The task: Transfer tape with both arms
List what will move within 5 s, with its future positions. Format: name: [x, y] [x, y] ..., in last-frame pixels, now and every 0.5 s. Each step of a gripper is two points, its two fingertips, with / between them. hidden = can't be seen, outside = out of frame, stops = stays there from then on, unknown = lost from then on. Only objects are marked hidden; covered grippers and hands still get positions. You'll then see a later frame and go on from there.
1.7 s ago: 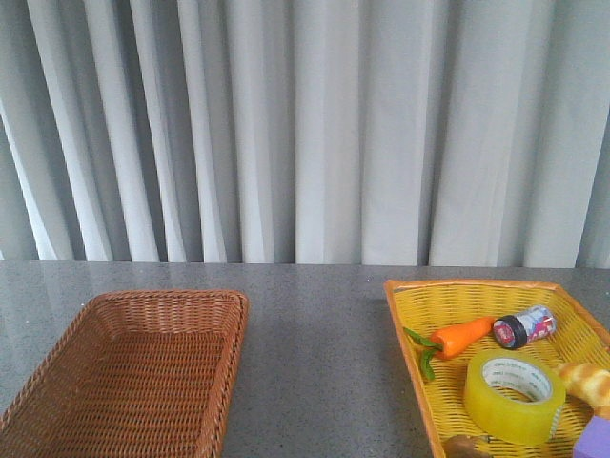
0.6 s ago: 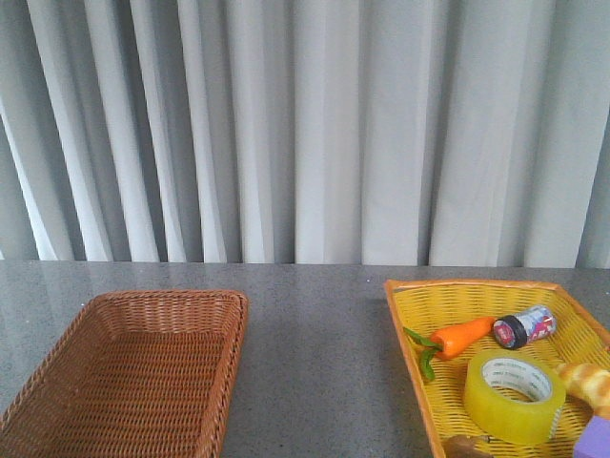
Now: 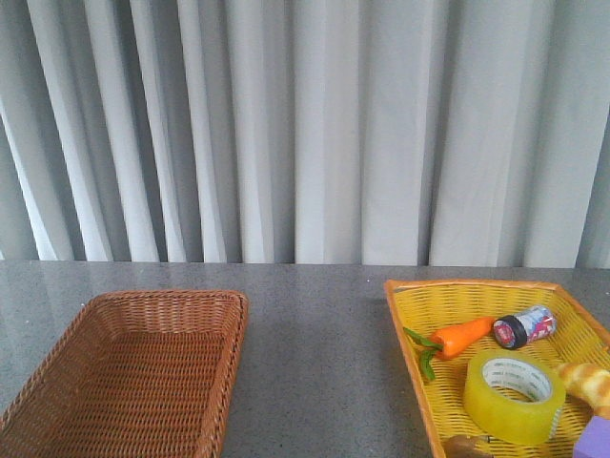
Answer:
yellow tape roll: [515, 397] [515, 397] [515, 397] [515, 397] [515, 397] [515, 397] [515, 397] [515, 397] [516, 398] [520, 386] [441, 316]
robot's left gripper: outside outside outside outside outside outside/[12, 433] outside outside stops
robot's right gripper: outside outside outside outside outside outside [575, 400]/outside [489, 385]/[527, 378] [470, 399]/[498, 393] [480, 400]/[495, 397] [411, 306]/[424, 299]

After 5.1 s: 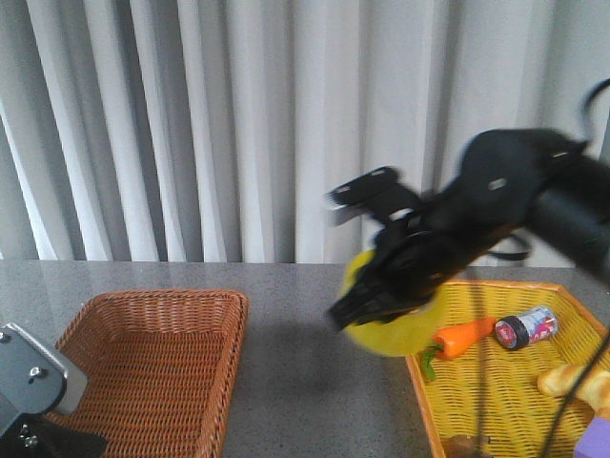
yellow tape roll: [395, 303] [355, 358] [323, 403] [323, 403] [323, 403] [323, 403] [323, 403] [323, 403] [323, 403] [316, 406] [305, 386]
robot's left gripper: outside outside outside outside outside [114, 427]/outside [244, 375]/[278, 414] [306, 381]/[334, 409] [329, 397]/[354, 423] [335, 417]/[351, 435] [334, 422]/[344, 434]
robot's right gripper: [364, 311]/[377, 302] [294, 404]/[306, 393] [283, 411]/[305, 388] [327, 323]/[358, 302] [468, 400]/[503, 381] outside outside outside stops

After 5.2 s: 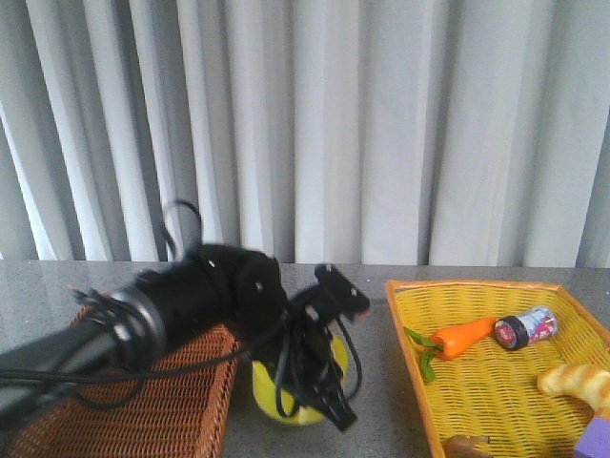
yellow tape roll: [300, 376] [180, 302] [124, 339] [116, 369] stops
robot's left gripper: [323, 387]/[333, 399] [218, 291]/[229, 301] [144, 337]/[156, 343] [147, 376]/[158, 383] [127, 352]/[160, 368] [34, 270]/[83, 284] outside outside outside outside outside

